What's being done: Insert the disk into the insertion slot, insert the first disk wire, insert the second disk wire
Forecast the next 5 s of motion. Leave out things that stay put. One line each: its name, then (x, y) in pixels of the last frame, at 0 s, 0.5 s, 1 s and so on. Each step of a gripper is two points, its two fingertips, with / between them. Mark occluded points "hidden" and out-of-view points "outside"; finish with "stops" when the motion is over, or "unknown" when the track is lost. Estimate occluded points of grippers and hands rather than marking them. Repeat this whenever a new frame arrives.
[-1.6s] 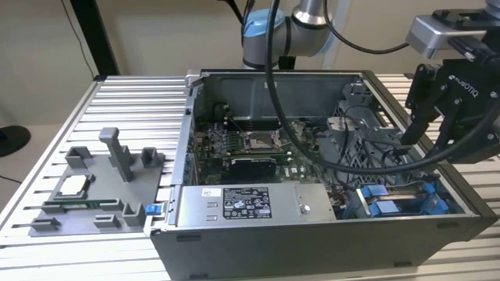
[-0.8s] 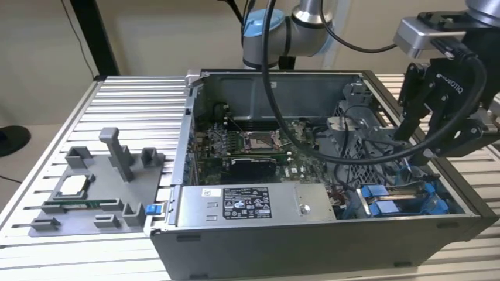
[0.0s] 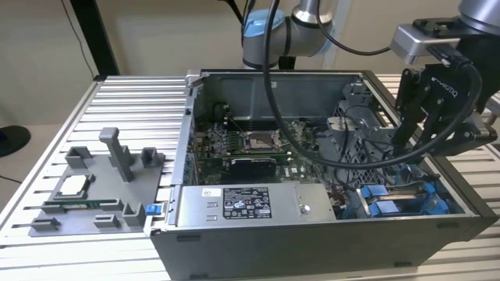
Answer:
gripper: (395, 123)/(427, 167) (392, 122)/(426, 165) (391, 122)/(426, 164) (391, 122)/(427, 165) (390, 123)/(426, 165) (390, 123)/(425, 165) (389, 123)/(424, 165) (388, 123)/(423, 165) (388, 123)/(423, 165) (400, 149)/(400, 149) (400, 149)/(400, 149)

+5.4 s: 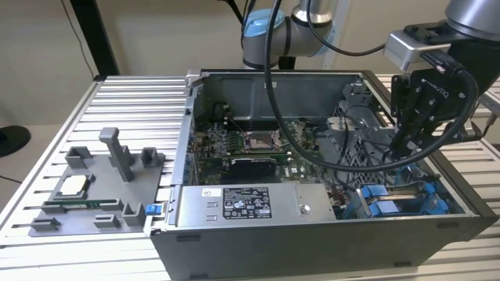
black disk cable: (380, 144) (381, 145) (382, 146) (385, 149) (388, 151) (389, 153) (391, 155) (393, 156) (395, 156) stops
gripper: (400, 149)/(400, 149) (400, 149)/(400, 149) (402, 152)/(402, 152) (406, 156)/(406, 156) (410, 161)/(410, 161) (414, 167)/(414, 167) (415, 171)/(415, 171) (418, 173)/(418, 173) (421, 176)/(421, 176) (423, 179)/(423, 179) (424, 179)/(424, 179)

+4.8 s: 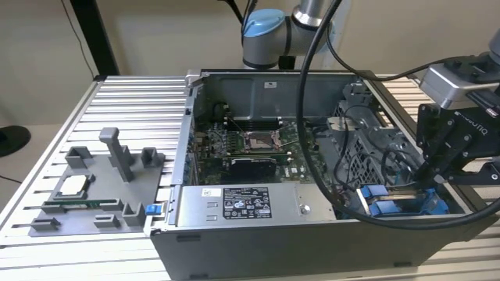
gripper: (424, 179)/(424, 179) (424, 179)/(424, 179) (423, 178)/(423, 178) (418, 172)/(418, 172) (416, 169)/(416, 169) (417, 171)/(417, 171) (417, 172)/(417, 172) stops

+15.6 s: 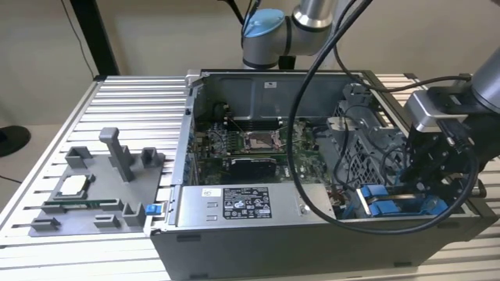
gripper: (409, 182)/(409, 182) (415, 175)/(415, 175) (421, 166)/(421, 166) (427, 165)/(427, 165) (435, 166)/(435, 166) (432, 139)/(463, 189) (431, 143)/(463, 193) (429, 147)/(461, 197) (427, 148)/(460, 198) (430, 158)/(451, 191) (440, 169)/(440, 169)

